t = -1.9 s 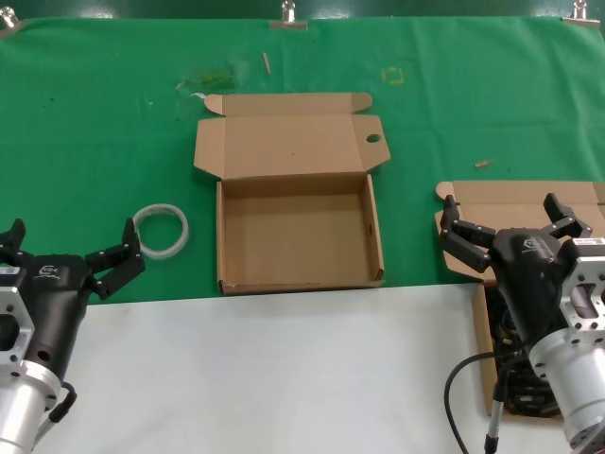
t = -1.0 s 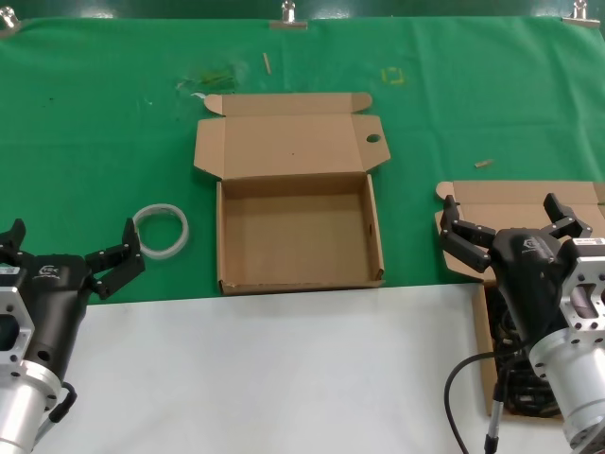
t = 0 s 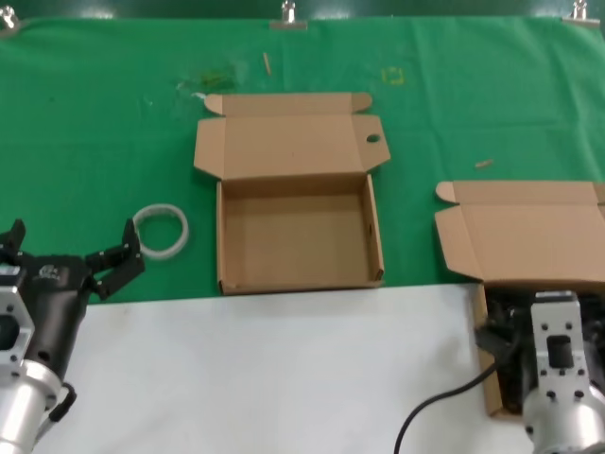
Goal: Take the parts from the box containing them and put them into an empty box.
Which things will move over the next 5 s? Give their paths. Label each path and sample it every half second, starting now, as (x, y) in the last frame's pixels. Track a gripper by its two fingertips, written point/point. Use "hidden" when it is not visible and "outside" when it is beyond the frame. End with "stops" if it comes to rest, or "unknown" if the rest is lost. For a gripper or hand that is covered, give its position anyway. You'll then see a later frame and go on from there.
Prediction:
bundled black power cord: (563, 343) (563, 343) (563, 343) (563, 343) (565, 342) (569, 325) (574, 300) (580, 268) (482, 230) (383, 197) (322, 192)
robot's right gripper: (499, 309)/outside (575, 356)/outside (567, 363)/outside (563, 359)/outside (566, 347)/outside (562, 330)/(594, 298) (543, 316)/(558, 301) (559, 275)/(571, 264) (463, 199)/(472, 186) (362, 203)/(368, 190) (305, 199)/(312, 186)

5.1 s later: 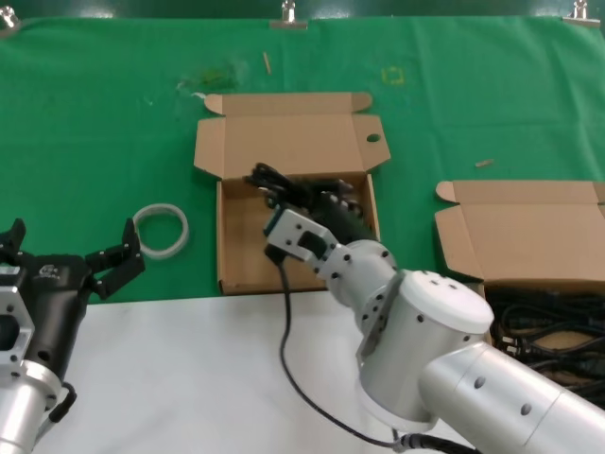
bundled black power cord: (305, 191) (261, 202) (255, 216) stops
robot's right gripper: (285, 197)/(293, 185) (241, 209)/(250, 196) (239, 212)/(252, 195) (233, 224)/(262, 185) (226, 232)/(273, 175) (229, 213)/(304, 158) (263, 189)/(352, 151) (321, 176)/(414, 155) (391, 182)/(486, 174) (445, 197)/(540, 196) (445, 197)/(541, 197)

